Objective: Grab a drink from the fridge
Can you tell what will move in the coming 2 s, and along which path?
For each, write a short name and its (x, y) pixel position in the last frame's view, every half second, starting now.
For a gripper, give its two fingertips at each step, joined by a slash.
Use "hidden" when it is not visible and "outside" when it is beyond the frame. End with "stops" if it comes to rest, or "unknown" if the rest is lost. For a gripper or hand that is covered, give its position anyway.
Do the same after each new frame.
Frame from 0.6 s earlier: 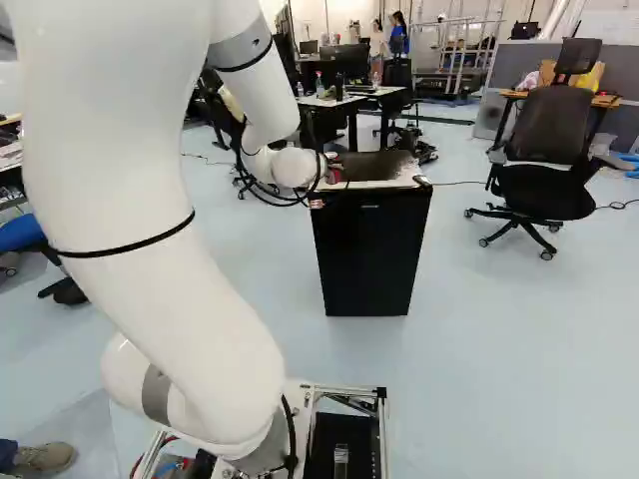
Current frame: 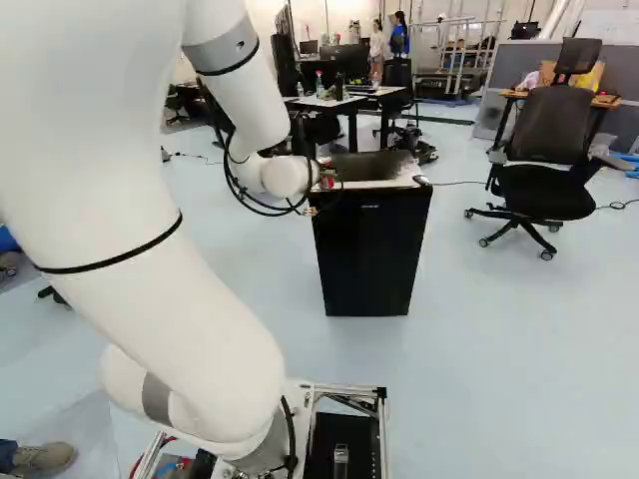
red soda can: (326, 176) (316, 184) (303, 198) (296, 209) (293, 217)
robot gripper: (315, 172)/(336, 172) (305, 180)/(329, 180) (292, 193)/(317, 193) (284, 205)/(309, 204) (280, 213)/(307, 212)

